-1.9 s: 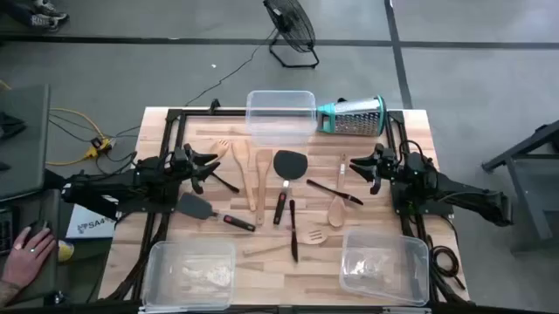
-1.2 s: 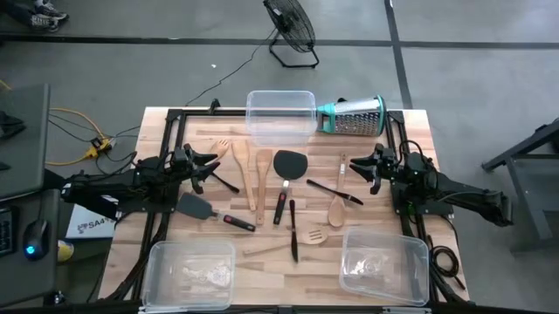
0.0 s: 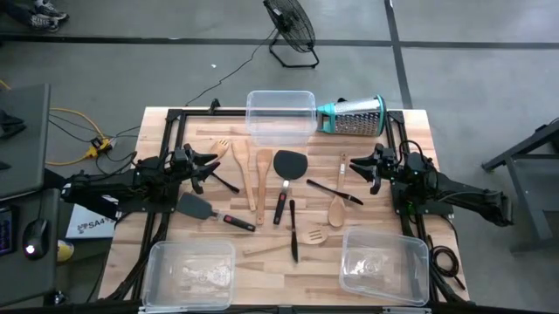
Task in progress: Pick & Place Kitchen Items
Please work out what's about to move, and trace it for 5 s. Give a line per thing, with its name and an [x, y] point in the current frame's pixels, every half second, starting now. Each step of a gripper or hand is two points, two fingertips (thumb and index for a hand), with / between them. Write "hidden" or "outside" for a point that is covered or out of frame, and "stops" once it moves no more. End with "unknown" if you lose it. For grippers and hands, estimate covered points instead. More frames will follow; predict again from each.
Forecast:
robot's right gripper: [349, 165]/[350, 161] [349, 165]/[350, 161] [349, 165]/[350, 161] [349, 165]/[350, 161] [350, 164]/[350, 162] [344, 167]/[346, 165] [334, 182]/[338, 173] [332, 189]/[336, 180] [330, 192]/[335, 182] [329, 195]/[334, 185] [330, 193]/[333, 187]

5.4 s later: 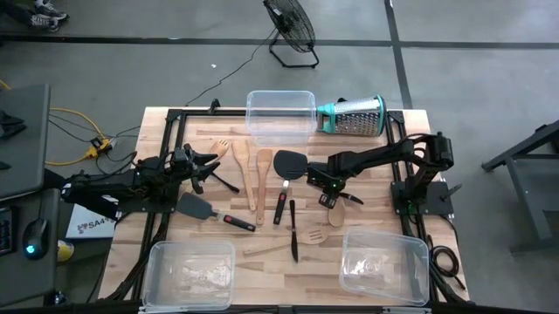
black knife: [335, 193] [335, 193] [335, 193] [331, 187] [323, 174] [306, 146] [291, 119] [286, 111] [283, 106] [285, 115] [284, 126]
robot's right gripper: [331, 194]/[333, 190] [331, 194]/[332, 192] [330, 192]/[331, 191] [328, 187]/[328, 186] [319, 174]/[319, 173] [305, 147]/[305, 145] [284, 112]/[285, 111] [275, 100]/[276, 99] [281, 106]/[282, 105] [283, 112]/[284, 111] [283, 115]/[284, 113]

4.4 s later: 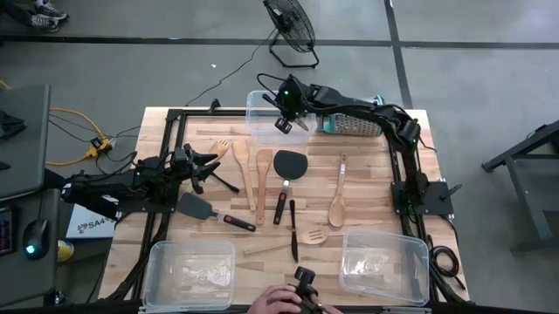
black knife: [286, 113] [284, 124] [283, 131] stops
hand on the left: [290, 312]/[300, 310] [288, 312]/[299, 306] [292, 312]/[304, 306] [302, 312]/[314, 310] outside outside outside outside outside outside outside
robot's right gripper: [283, 112]/[283, 111] [283, 116]/[285, 114] [283, 115]/[285, 112] [282, 122]/[286, 113] [294, 161]/[289, 153] [305, 202]/[296, 198] [304, 225]/[294, 222] [299, 228]/[290, 227] [295, 224]/[287, 223] [296, 226]/[289, 226] [300, 230]/[293, 229]

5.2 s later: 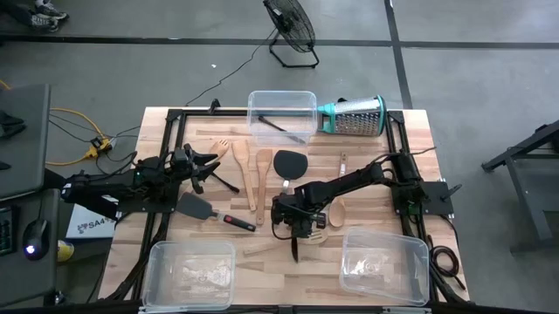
black knife: [293, 232] [293, 233] [293, 232] [293, 232] [293, 232] [292, 228] [291, 217] [291, 202] [289, 183] [283, 150] [284, 119]
robot's right gripper: [301, 231]/[294, 230] [300, 232]/[298, 232] [299, 232]/[298, 232] [296, 231]/[295, 230] [295, 230]/[293, 229] [295, 226]/[293, 225] [294, 216]/[293, 214] [295, 202]/[294, 201] [293, 188]/[292, 187] [284, 152]/[283, 150] [284, 113]/[285, 112]

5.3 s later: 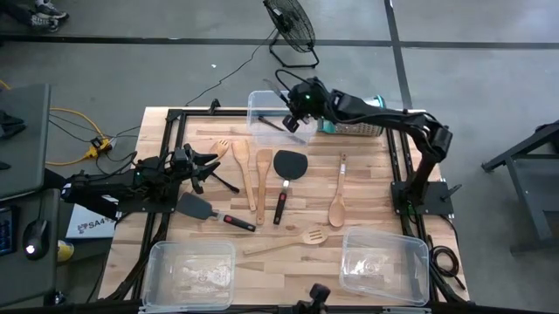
black knife: [286, 101] [287, 110] [287, 118] [273, 115] [266, 113] stops
robot's right gripper: [287, 105]/[288, 104] [288, 112]/[289, 111] [288, 123]/[290, 121] [288, 123]/[289, 121] [287, 121]/[289, 119] [283, 127]/[286, 123] [283, 139]/[285, 129] [300, 162]/[298, 150] [315, 182]/[313, 170] [315, 192]/[313, 181] [300, 191]/[301, 182]

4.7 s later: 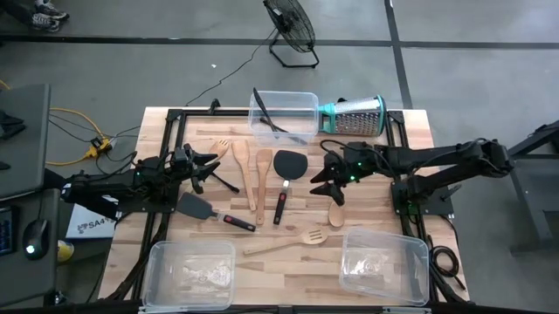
robot's right gripper: [310, 192]/[310, 183] [294, 191]/[296, 184] [281, 185]/[288, 181] [284, 183]/[293, 182] [279, 184]/[289, 183] [279, 188]/[289, 188] [278, 189]/[288, 190] [277, 190]/[288, 191] [281, 191]/[286, 191] [282, 194]/[285, 194] [281, 200]/[284, 199]

